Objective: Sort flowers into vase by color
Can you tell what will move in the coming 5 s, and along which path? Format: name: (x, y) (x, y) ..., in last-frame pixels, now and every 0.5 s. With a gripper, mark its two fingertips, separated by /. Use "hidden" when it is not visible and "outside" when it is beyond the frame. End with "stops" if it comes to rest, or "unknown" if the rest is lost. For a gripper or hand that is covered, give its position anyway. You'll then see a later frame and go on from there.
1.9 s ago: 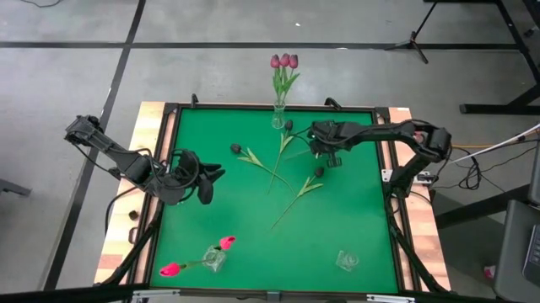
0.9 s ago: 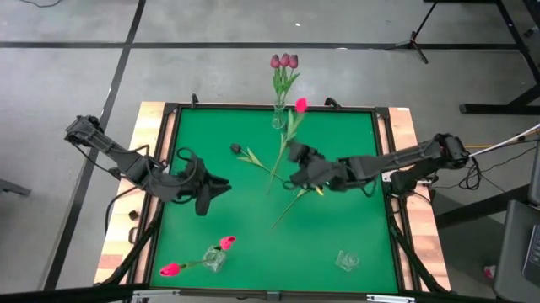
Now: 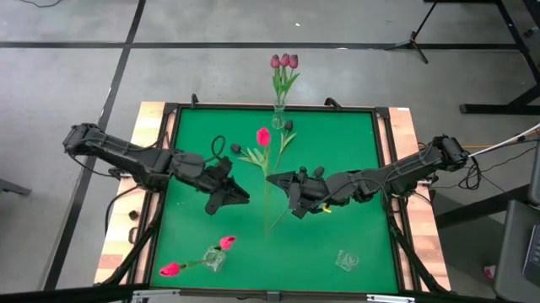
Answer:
robot's left gripper: (249, 199)/(248, 203) (255, 198)/(253, 203) (260, 200)/(258, 205) (264, 204)/(262, 208) (265, 204)/(262, 208) (267, 207)/(264, 211) (267, 205)/(265, 210) (267, 206)/(266, 208) (268, 205)/(267, 206) stops
robot's right gripper: (268, 178)/(268, 178) (266, 182)/(266, 182) (265, 186)/(265, 186) (265, 187)/(265, 187) (265, 189)/(265, 189) (264, 185)/(264, 185) stops

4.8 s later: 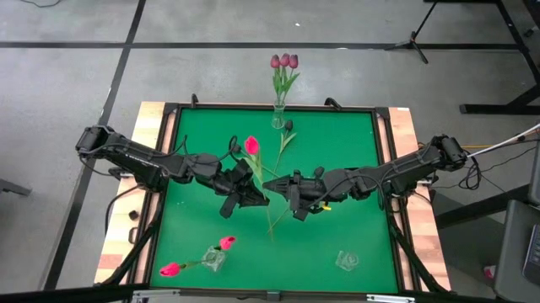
pink tulip: (260, 178) (260, 176) (258, 175) (244, 167) (220, 171) (196, 186) (190, 201) (191, 215) (197, 226) (199, 229) (203, 232)
robot's left gripper: (269, 203)/(268, 204) (269, 203)/(268, 204) (269, 202)/(269, 202) (261, 192)/(261, 192) (227, 186)/(227, 186) (211, 205)/(211, 206) (200, 221)/(200, 221) (204, 236)/(204, 237) (207, 240)/(207, 240) (208, 243)/(208, 243) (211, 245)/(211, 245)
robot's right gripper: (264, 184)/(264, 184) (264, 185)/(264, 185) (266, 180)/(264, 182) (276, 158)/(275, 155) (311, 143)/(314, 133) (330, 144)/(333, 132) (327, 149)/(330, 136) stops

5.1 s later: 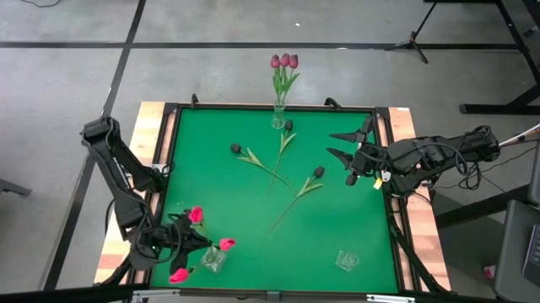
robot's left gripper: (212, 244)/(212, 245) (215, 247)/(215, 247) (216, 246)/(216, 252) (210, 243)/(209, 251) (195, 244)/(194, 252) (190, 213)/(188, 219) (193, 174)/(193, 179) (209, 159)/(209, 163) (228, 145)/(228, 148) (233, 138)/(233, 139) (237, 142)/(236, 141)
robot's right gripper: (327, 148)/(330, 136) (327, 148)/(330, 136) (326, 152)/(329, 140) (326, 152)/(329, 140) (328, 154)/(330, 142) (358, 149)/(360, 135) (387, 158)/(385, 144) (406, 158)/(403, 145) (414, 169)/(409, 157) (416, 176)/(410, 163) (415, 179)/(409, 168)

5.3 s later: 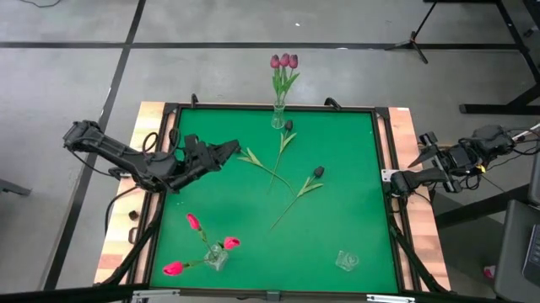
robot's left gripper: (239, 144)/(239, 142) (239, 143)/(239, 142) (238, 136)/(239, 136) (239, 137)/(240, 137) (240, 138)/(241, 138) (241, 136)/(242, 136) (246, 145)/(248, 152) (243, 150)/(249, 161) (242, 146)/(248, 155) (241, 141)/(247, 150) (239, 143)/(245, 151)
robot's right gripper: (414, 181)/(408, 169) (411, 177)/(405, 165) (412, 166)/(407, 155) (409, 159)/(405, 148) (407, 156)/(404, 145) (407, 156)/(404, 145) (376, 165)/(376, 154) (350, 171)/(351, 157) (318, 186)/(317, 172) (274, 161)/(278, 148) (256, 166)/(260, 155)

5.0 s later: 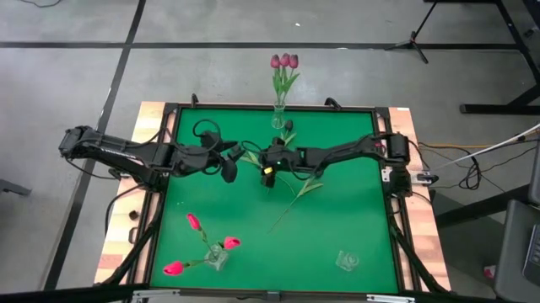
black tulip: (258, 164) (258, 164) (258, 163) (258, 149) (265, 126) (334, 108) (420, 130) (402, 172) (378, 196) (367, 193) (356, 189)
robot's left gripper: (239, 143)/(245, 151) (238, 145)/(244, 153) (238, 145)/(244, 153) (238, 146)/(245, 153) (239, 150)/(245, 159) (239, 152)/(245, 162) (241, 153)/(247, 163) (249, 158)/(255, 167) (251, 159)/(256, 168) (265, 174)/(265, 185) (288, 176)/(286, 188)
robot's right gripper: (256, 166)/(260, 155) (259, 166)/(262, 157) (263, 163)/(264, 160) (261, 156)/(262, 156) (267, 126)/(267, 126) (324, 111)/(324, 110) (409, 139)/(409, 139) (386, 182)/(386, 181) (375, 228)/(374, 228) (355, 214)/(355, 214) (347, 201)/(347, 201)

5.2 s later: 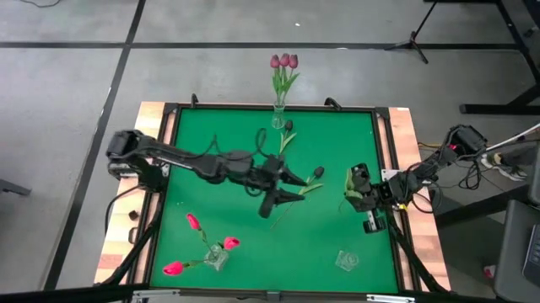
black tulip: (352, 188) (347, 186) (343, 185) (338, 186) (329, 190) (323, 193) (319, 194) (314, 191) (313, 189) (313, 186) (312, 184)
robot's left gripper: (306, 185)/(303, 198) (325, 192)/(322, 205) (328, 191)/(324, 204) (330, 189)/(327, 202) (334, 198)/(331, 210) (333, 197)/(331, 209) (330, 200)/(330, 207) (328, 202)/(328, 202) (323, 203)/(323, 203) (313, 200)/(313, 200) (312, 203)/(312, 203)
robot's right gripper: (345, 196)/(345, 196) (341, 196)/(340, 195) (338, 194)/(337, 193) (334, 194)/(334, 193) (326, 198)/(326, 197) (321, 199)/(321, 197) (319, 199)/(318, 198) (313, 194)/(313, 193) (317, 192)/(317, 183) (317, 200)/(316, 189) (308, 200)/(309, 189)

